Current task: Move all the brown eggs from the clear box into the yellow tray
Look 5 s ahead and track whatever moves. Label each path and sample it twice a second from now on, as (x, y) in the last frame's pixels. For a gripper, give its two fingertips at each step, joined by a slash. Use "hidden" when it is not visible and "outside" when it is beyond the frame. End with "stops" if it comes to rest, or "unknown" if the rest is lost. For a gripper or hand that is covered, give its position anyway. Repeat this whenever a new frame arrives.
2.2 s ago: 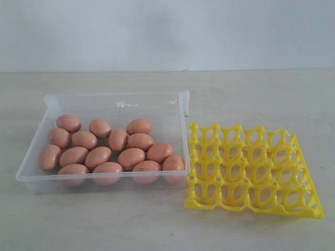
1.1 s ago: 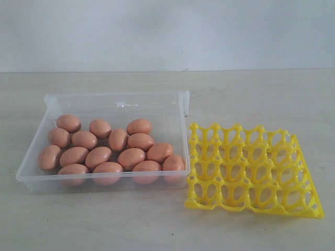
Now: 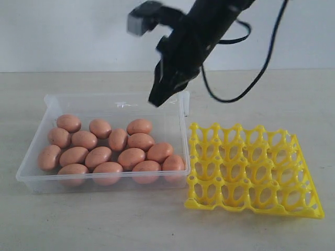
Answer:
brown egg: (131, 158) (131, 158) (131, 157) (130, 144) (146, 99) (216, 63) (220, 77) (204, 111) (203, 110) (201, 113) (201, 120)
brown egg: (118, 140) (118, 140) (117, 140) (117, 141) (123, 147) (123, 152) (125, 155) (126, 158) stops
brown egg: (139, 128) hidden hidden hidden (141, 123) (146, 123) (143, 123) (136, 124) (126, 127) (121, 129) (121, 129)
brown egg: (141, 142) (141, 142) (142, 141) (150, 136) (152, 135) stops
robot's right gripper: (156, 98)/(156, 98) (125, 149)/(125, 128) (124, 160)/(124, 138) (128, 165)/(133, 147) (106, 105)/(126, 94) (232, 47)/(255, 50) (213, 93)/(219, 96) (192, 120)/(204, 114) (194, 115)/(206, 107) (190, 117)/(201, 110) (191, 125)/(203, 118)

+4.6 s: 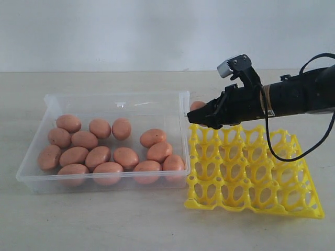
brown egg: (200, 114) (202, 121) (203, 132) stops
brown egg: (126, 158) (126, 158) (126, 158) (126, 158) (126, 158) (126, 158) (126, 158) (129, 155) (144, 143) (206, 90) (277, 2)
robot's right gripper: (190, 118)/(201, 110) (191, 125)/(203, 118) (188, 127)/(204, 117) (188, 104)/(205, 94) (146, 55)/(146, 55) (157, 97)/(157, 97) (103, 138)/(117, 128) (117, 154)/(136, 138) (121, 161)/(137, 150) (96, 105)/(117, 99) outside

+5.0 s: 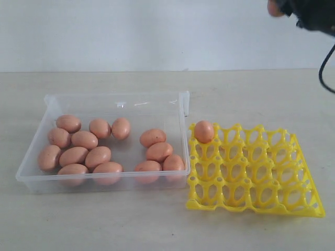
brown egg: (277, 2) (252, 61) (231, 111) (228, 123) (228, 133) stops
robot's right gripper: outside (233, 72)/(240, 74) (218, 111)/(227, 111) (218, 121)/(225, 115) (218, 120)/(226, 114) (203, 45)/(203, 45) (188, 52)/(188, 52) (135, 96)/(135, 96) (133, 132)/(142, 115) (143, 141)/(145, 116) (141, 150)/(147, 128)

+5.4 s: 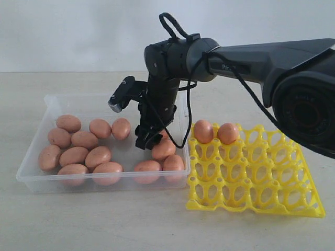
brown egg: (158, 136) (160, 134) (148, 86) hidden hidden (256, 115) (253, 122) (252, 124) (250, 135) stops
robot's right gripper: (149, 148)/(160, 127) (154, 147)/(168, 132) (128, 89)/(151, 80) (302, 2)/(326, 17) (272, 95)/(281, 101) (241, 122)/(255, 118) (239, 128)/(253, 125) (239, 122)/(254, 120) (237, 118)/(252, 117) (268, 7)/(268, 7) (227, 90)/(227, 90)

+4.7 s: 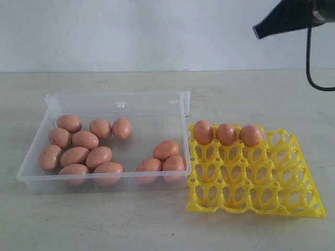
brown egg: (98, 157) (98, 157) (98, 157) (98, 157) (99, 157) (102, 157) hidden hidden (299, 45) (288, 88) (279, 121)
brown egg: (108, 173) (108, 173) (108, 173) (108, 173) (112, 173) (121, 173) stops
robot's right gripper: (294, 3)/(294, 3) (118, 45)/(118, 45) (107, 147)/(111, 139) (100, 142)/(107, 120) (95, 166)/(101, 143) (99, 173)/(107, 154) (79, 146)/(94, 130) (80, 79)/(107, 72) (273, 29)/(295, 37) (281, 105)/(289, 110) (262, 116)/(272, 118)

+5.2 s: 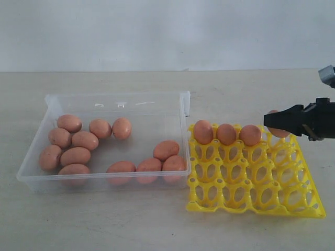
brown egg: (278, 124) (274, 126) (274, 128) (274, 131) (274, 136) stops
robot's right gripper: (266, 119)/(278, 120) (263, 120)/(276, 123) (263, 122)/(276, 125) (263, 119)/(276, 122) (267, 101)/(281, 106) outside (152, 17)/(152, 17) (108, 87)/(108, 87) (135, 136)/(140, 117) (161, 157)/(167, 137) (167, 156)/(170, 137)

